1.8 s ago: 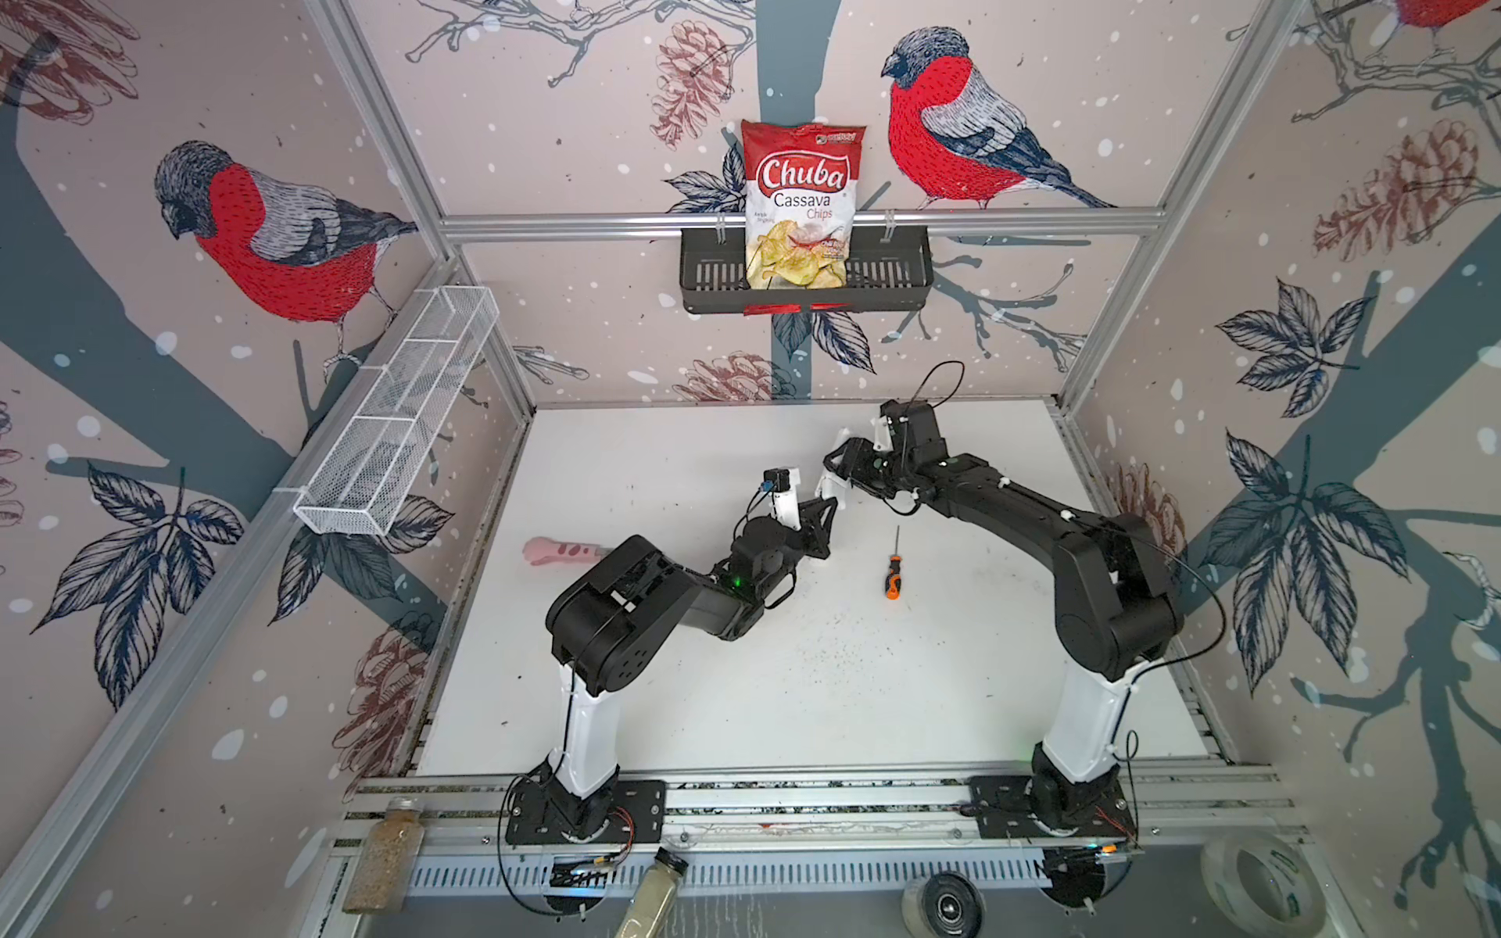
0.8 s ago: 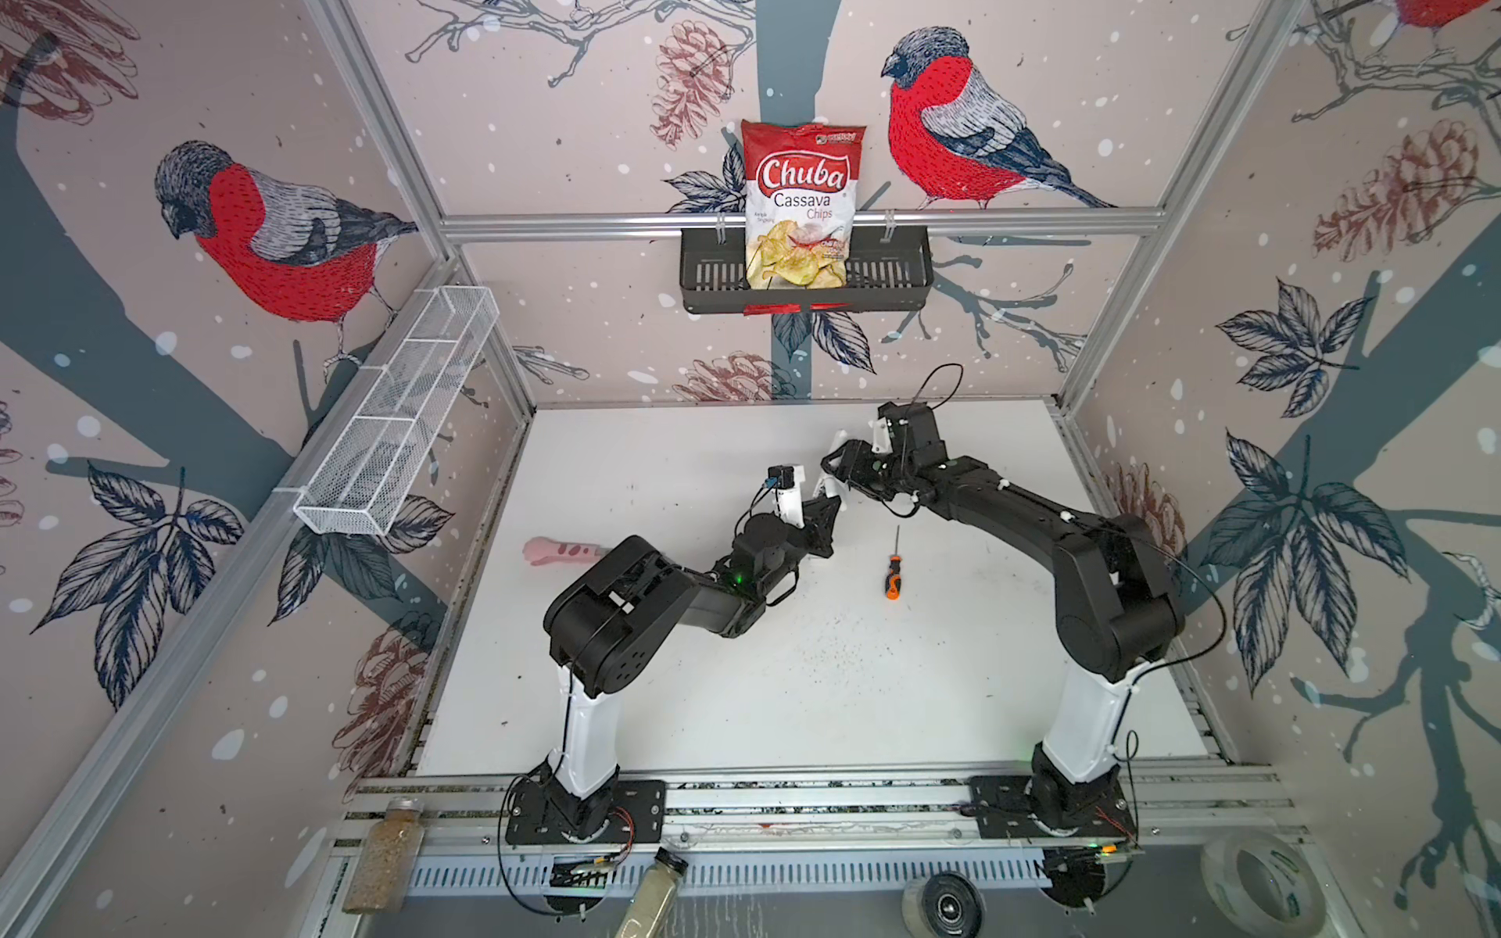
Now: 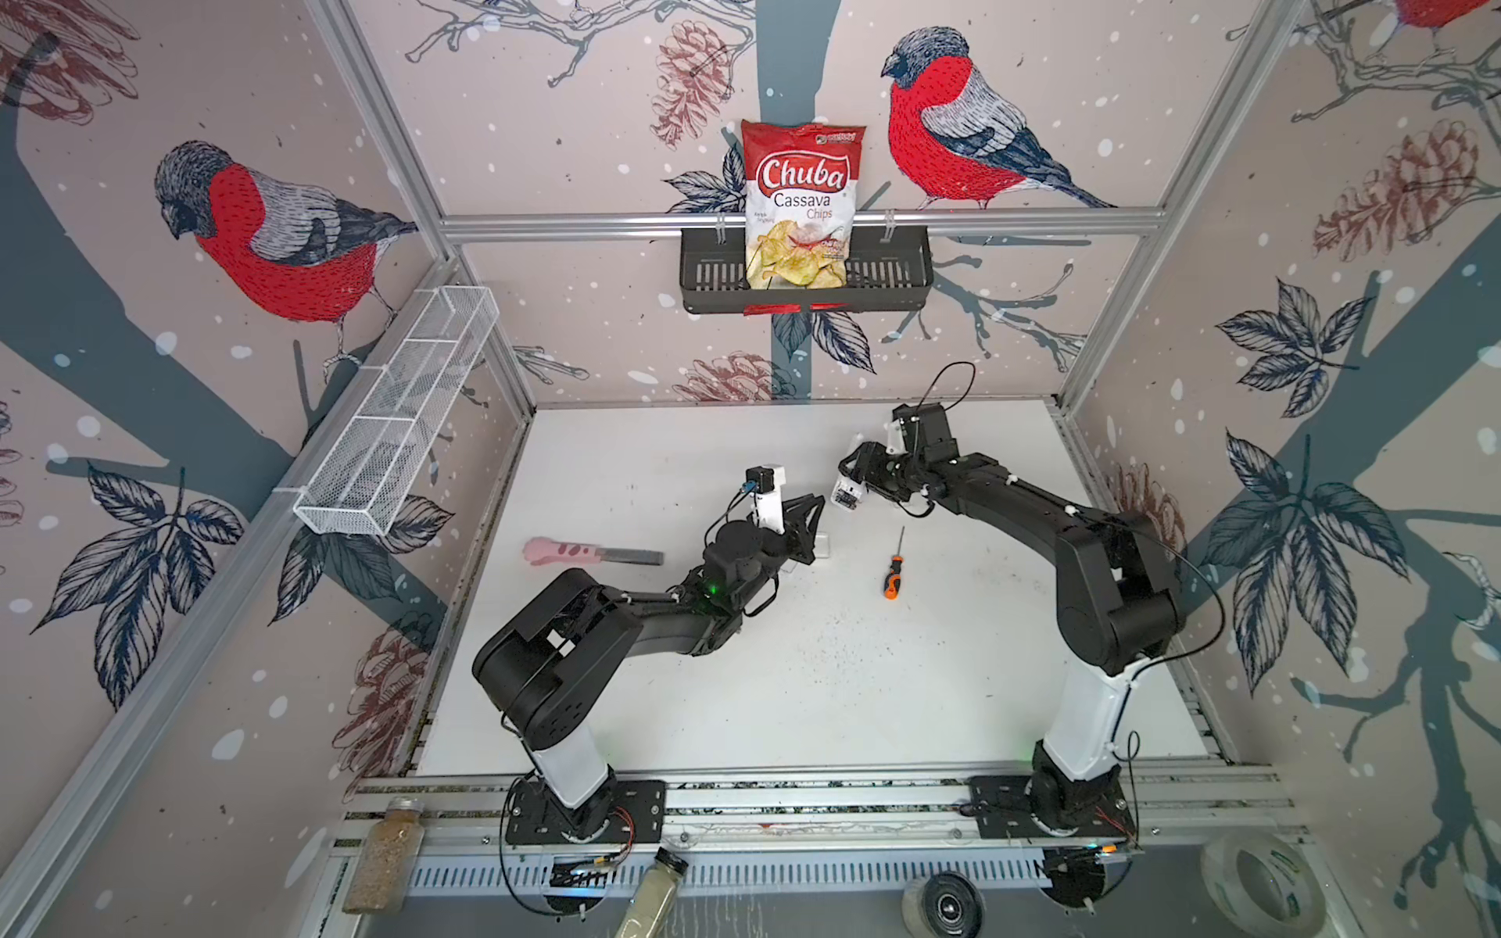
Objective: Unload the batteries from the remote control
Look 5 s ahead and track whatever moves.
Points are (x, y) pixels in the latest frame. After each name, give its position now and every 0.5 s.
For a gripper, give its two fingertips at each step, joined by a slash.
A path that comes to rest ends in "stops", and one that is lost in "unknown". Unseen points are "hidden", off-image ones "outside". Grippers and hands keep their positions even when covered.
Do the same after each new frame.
white remote control: (851, 474) (849, 495) (858, 528) (847, 546) (832, 556) stops
small black battery: (847, 497) (849, 516) (861, 546) (854, 567) (839, 578) stops
small black battery: (844, 502) (849, 521) (861, 553) (854, 572) (840, 584) stops
robot's left gripper: (813, 496)/(822, 498) (751, 493)/(795, 497) (731, 512)/(782, 516) (720, 519)/(771, 522) (712, 514)/(763, 517) (711, 515)/(762, 517) (712, 517)/(763, 519) (717, 505)/(768, 507) (772, 508)/(824, 513) (787, 516)/(838, 523) (773, 519)/(824, 526)
robot's right gripper: (841, 465)/(862, 477) (834, 489)/(860, 493) (839, 524)/(867, 523) (831, 547)/(859, 543) (809, 561)/(837, 555) (814, 562)/(842, 556) (815, 562)/(849, 553) (826, 543)/(859, 537) (888, 574)/(920, 573) (883, 575)/(908, 575) (879, 579)/(899, 579)

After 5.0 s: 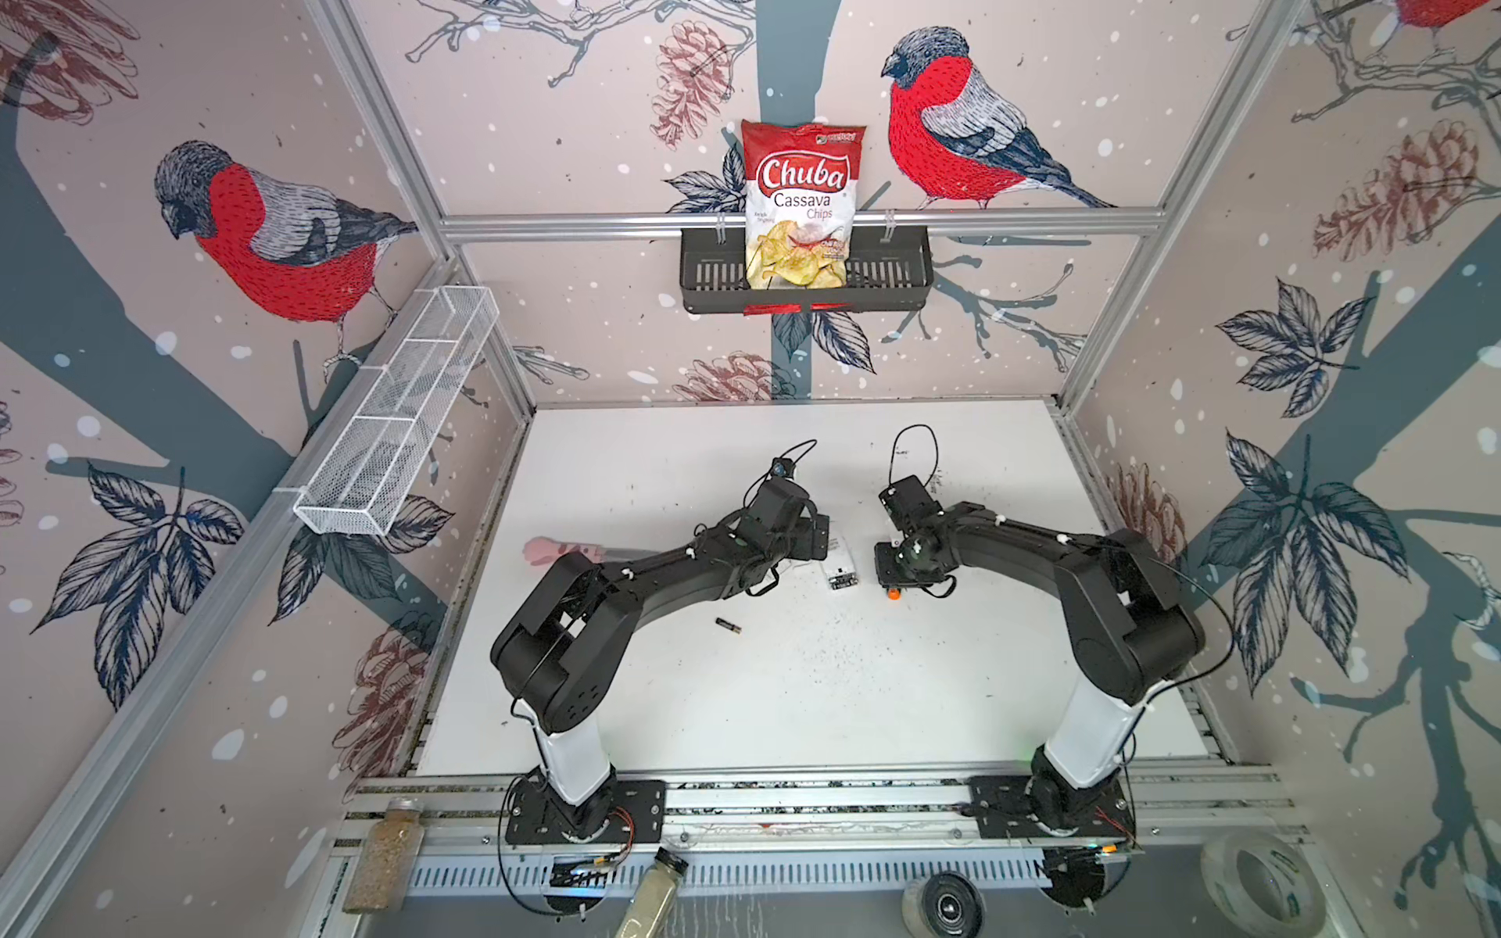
orange and black screwdriver: (891, 567) (882, 563) (818, 525) (791, 551) (784, 558) (780, 554) (782, 532) (786, 502) (789, 486) stops
robot's left gripper: (773, 519)/(824, 526) (753, 525)/(800, 524) (760, 531)/(787, 527) (766, 530)/(782, 527) (778, 526)/(784, 525) (782, 518)/(783, 518) (773, 498)/(773, 498) (773, 461)/(773, 460) stops
robot's right gripper: (879, 579)/(899, 579) (874, 574)/(887, 573) (815, 550)/(828, 546) (773, 559)/(785, 553) (775, 563)/(786, 556) (776, 561)/(789, 554) (805, 535)/(832, 523) (803, 529)/(821, 520) (793, 495)/(802, 491) (783, 483)/(787, 482) (779, 487)/(781, 486)

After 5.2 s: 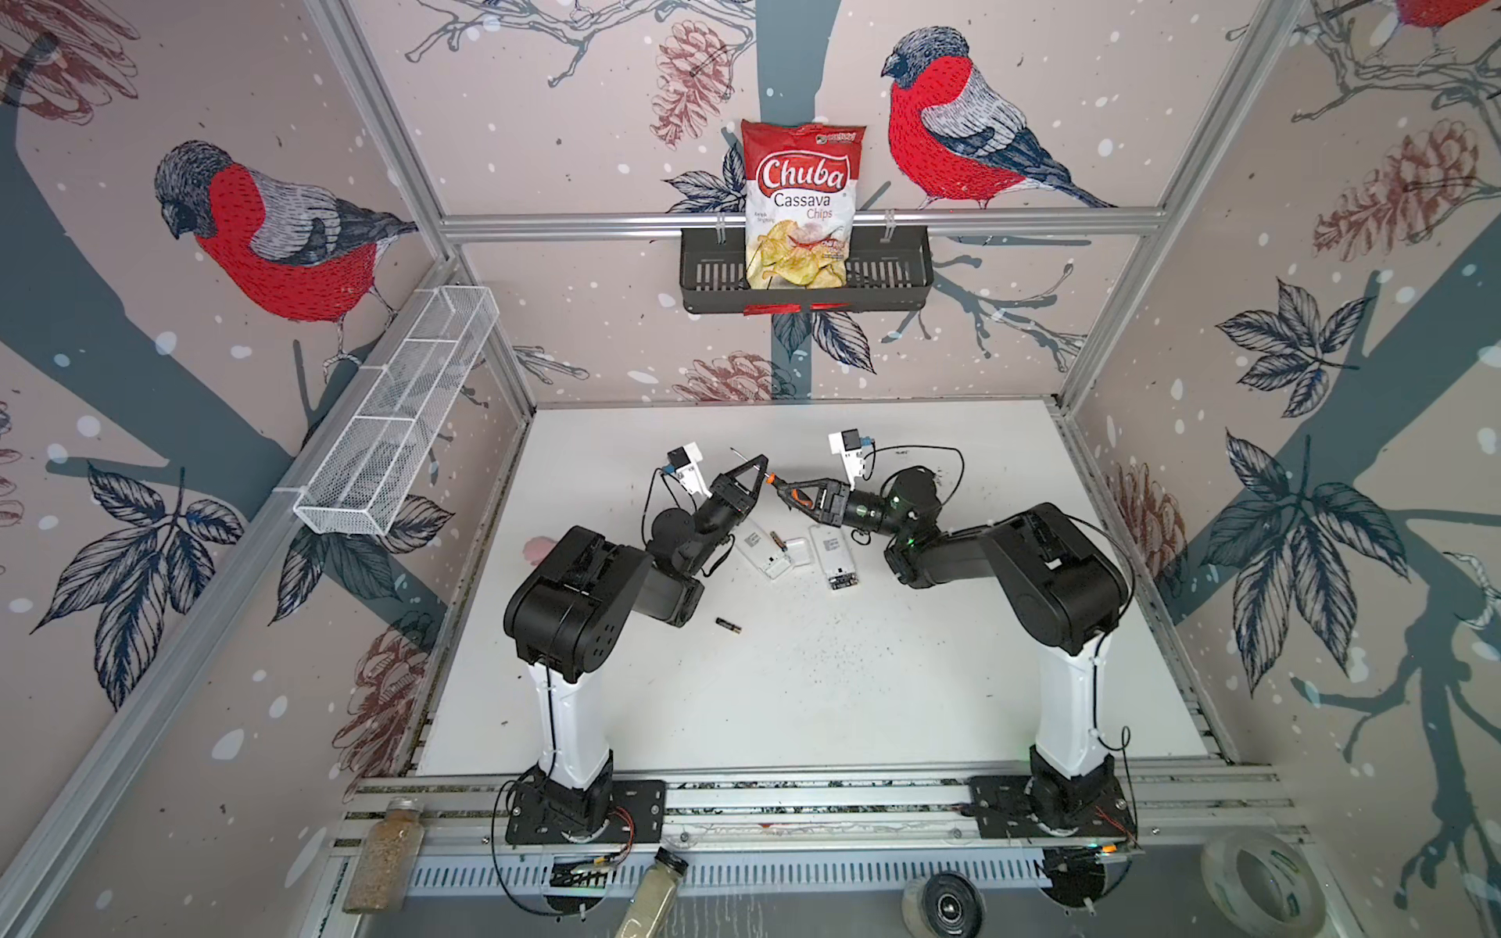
orange and black screwdriver: (786, 488) (787, 488) (788, 488) (789, 488) (795, 486) (819, 479) (863, 499) (891, 552) (892, 578) (882, 588) (873, 598)
robot's left gripper: (765, 459)/(765, 458) (766, 458)/(767, 457) (764, 462)/(764, 461) (764, 461)/(765, 460) (765, 461)/(766, 460) (759, 472)/(772, 460) (741, 471)/(762, 462) (777, 469)/(819, 464) (808, 511)/(833, 517) (815, 530)/(834, 535) (820, 543)/(835, 547)
robot's right gripper: (778, 490)/(780, 489) (772, 489)/(773, 490) (775, 483)/(774, 484) (772, 481)/(770, 483) (773, 481)/(772, 482) (797, 474)/(797, 476) (856, 495)/(861, 496) (890, 554)/(898, 555) (884, 598)/(893, 598) (873, 601)/(883, 601) (871, 605)/(881, 605)

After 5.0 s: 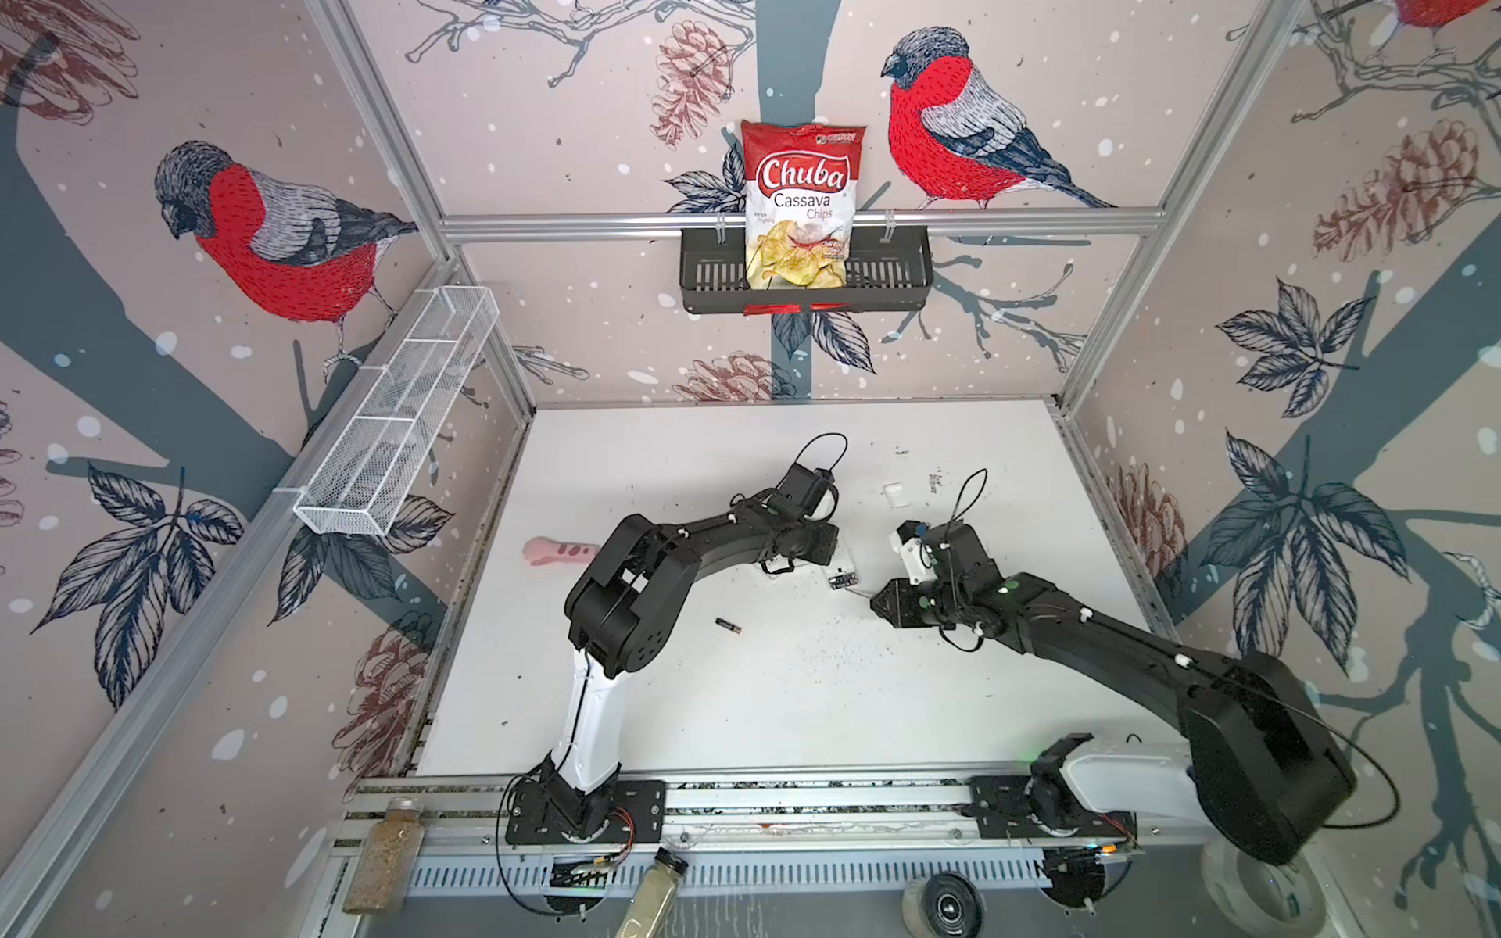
small black battery: (842, 577) (839, 577) (836, 577) (826, 578) (811, 580) (799, 582) stops
robot's right gripper: (871, 605)/(881, 605) (872, 604)/(883, 604) (870, 605)/(880, 605) (866, 597)/(875, 597) (855, 594)/(864, 594) (848, 586)/(857, 586) (863, 599)/(872, 599) (868, 606)/(877, 606) (864, 603)/(874, 604) (864, 592)/(874, 593) (854, 574)/(863, 575)

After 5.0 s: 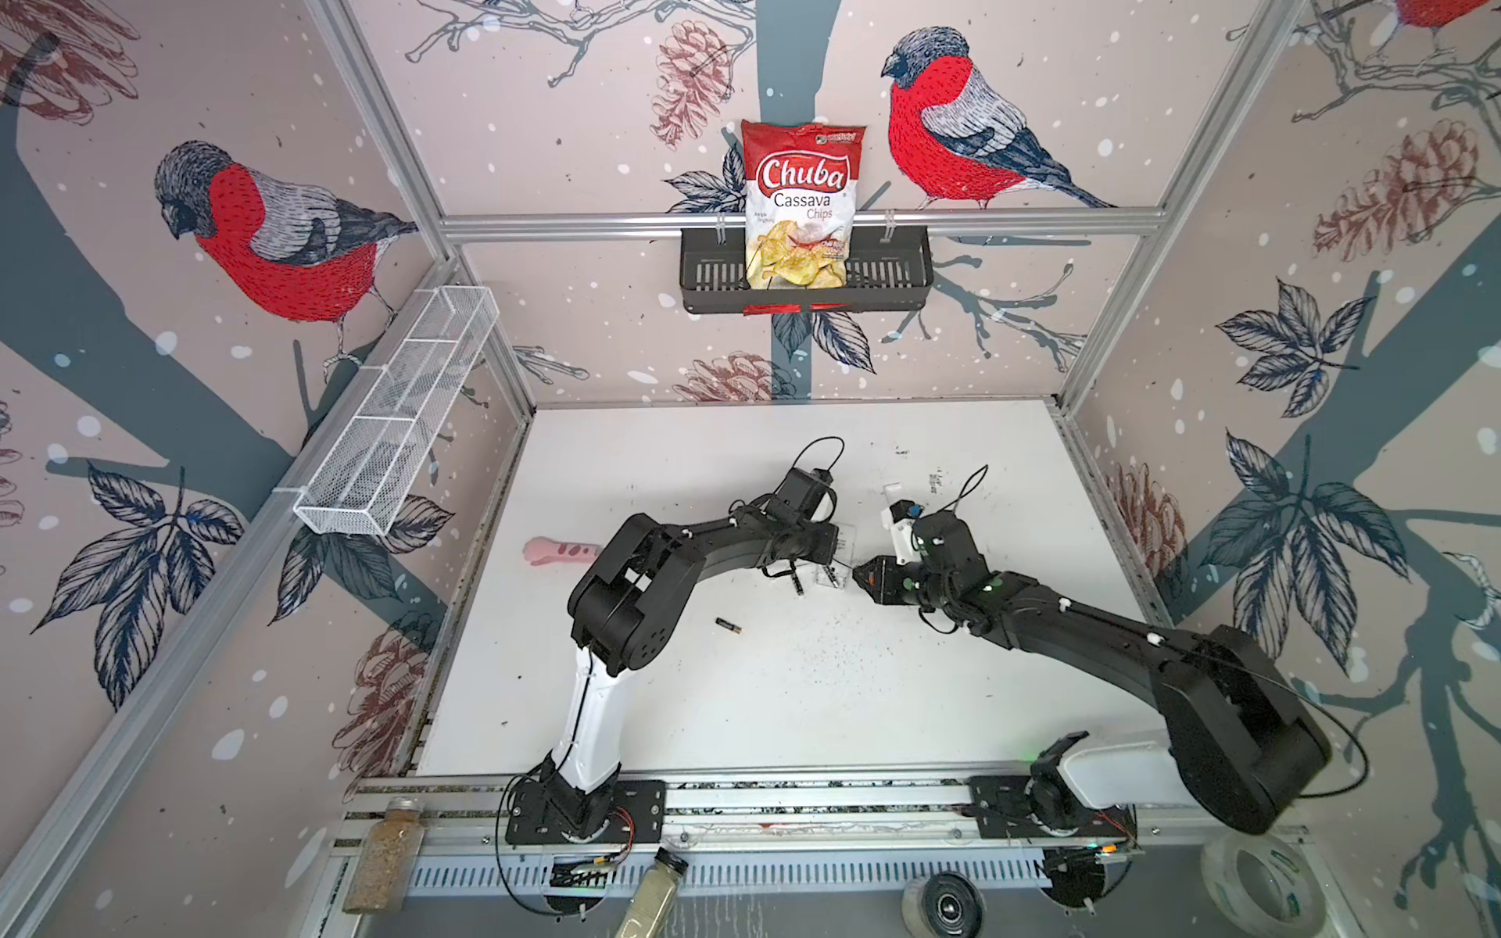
orange and black screwdriver: (856, 575) (856, 577) (861, 593) (844, 593) (856, 584) (894, 567) (893, 568) (876, 574) stops
robot's left gripper: (825, 543)/(835, 546) (825, 544)/(835, 546) (825, 545)/(835, 548) (825, 545)/(835, 548) (821, 544)/(835, 547) (806, 502)/(850, 512) (771, 517)/(822, 527) (749, 524)/(802, 531) (665, 527)/(722, 518) (565, 530)/(620, 501) (534, 563)/(588, 535)
robot's right gripper: (854, 574)/(863, 575) (855, 580)/(864, 580) (860, 598)/(869, 598) (841, 597)/(850, 597) (848, 588)/(857, 588) (891, 569)/(901, 571) (882, 569)/(895, 571) (866, 570)/(893, 573) (879, 527)/(925, 534) (944, 510)/(1003, 526) (994, 510)/(1058, 529)

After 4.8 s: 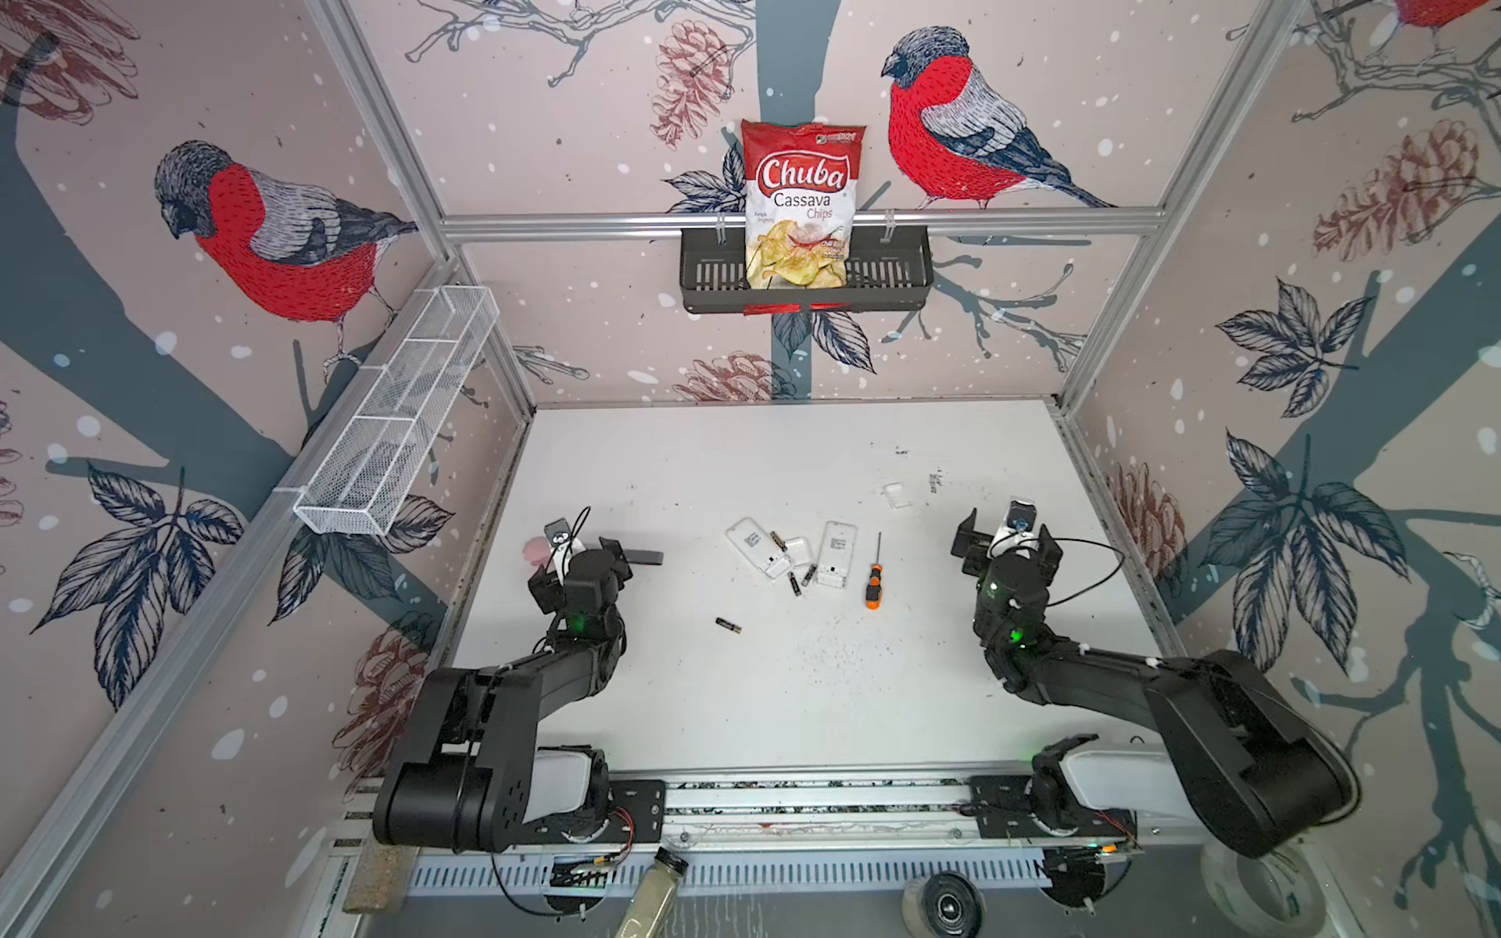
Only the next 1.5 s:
robot's left gripper: (543, 567)/(598, 541) (535, 556)/(590, 530) (552, 553)/(610, 534) (562, 538)/(622, 523)
robot's right gripper: (976, 512)/(1040, 527) (1021, 505)/(1086, 529) (1029, 514)/(1094, 540) (1018, 525)/(1080, 547)

